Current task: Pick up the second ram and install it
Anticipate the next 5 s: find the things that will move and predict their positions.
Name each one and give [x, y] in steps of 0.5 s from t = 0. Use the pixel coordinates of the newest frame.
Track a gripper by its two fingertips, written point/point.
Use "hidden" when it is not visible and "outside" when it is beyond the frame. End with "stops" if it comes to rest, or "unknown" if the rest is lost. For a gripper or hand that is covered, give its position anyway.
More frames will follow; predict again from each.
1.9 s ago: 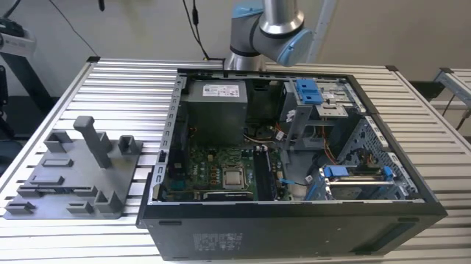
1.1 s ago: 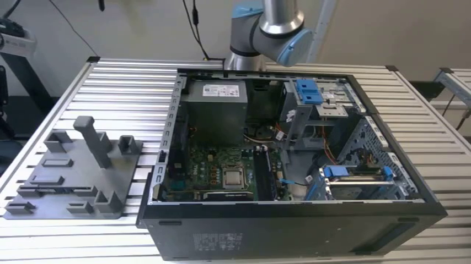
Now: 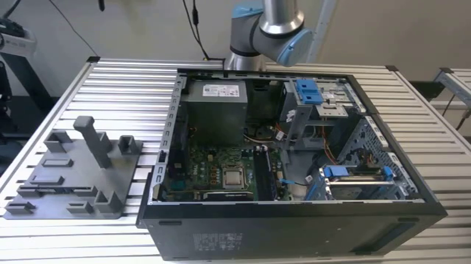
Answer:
gripper: [9, 135]/[1, 147] [10, 134]/[1, 147] [10, 134]/[1, 147] [11, 132]/outside [12, 131]/outside [13, 134]/[0, 153] [17, 137]/[4, 156] [21, 139]/[8, 158] [23, 141]/[11, 160] [24, 144]/[12, 163] [26, 146]/[14, 165]

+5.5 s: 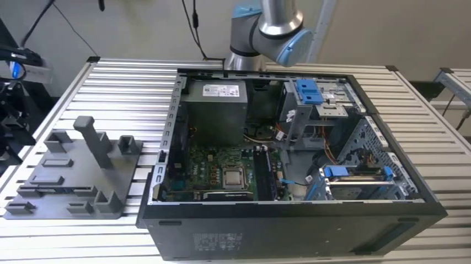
gripper: [28, 148]/[17, 167] [31, 150]/[19, 169] [33, 153]/[22, 172] [35, 157]/[24, 175] [37, 160]/[26, 178] [39, 163]/[29, 181] [42, 165]/[32, 184] [45, 167]/[35, 185] [47, 170]/[38, 188] [50, 171]/[41, 188] [52, 172]/[44, 190]

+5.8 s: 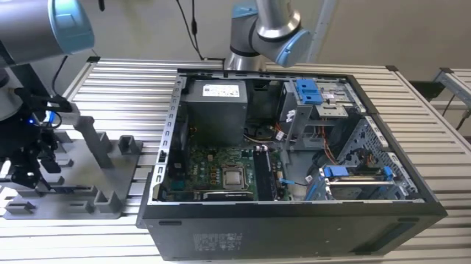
gripper: [55, 176]/[47, 193] [58, 179]/[50, 196] [59, 180]/[51, 198] [60, 182]/[52, 199] [61, 182]/[53, 200] [60, 184]/[53, 201] [60, 185]/[52, 203] [59, 186]/[51, 203] [59, 186]/[51, 203] [58, 189]/[53, 201] [58, 190]/[55, 198]

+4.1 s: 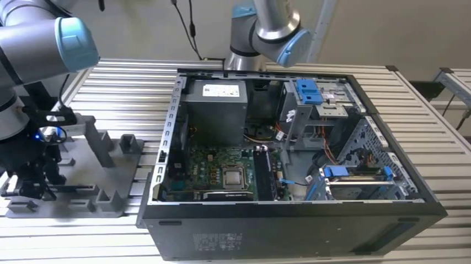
gripper: [59, 187]/[52, 202] [58, 190]/[54, 200] [58, 189]/[55, 198] [58, 189]/[55, 197] [58, 190]/[56, 195] [58, 191]/[56, 195] [57, 192]/[56, 193] [57, 192]/[56, 193] [57, 191]/[56, 193] [56, 190]/[55, 192] [54, 188]/[53, 190]

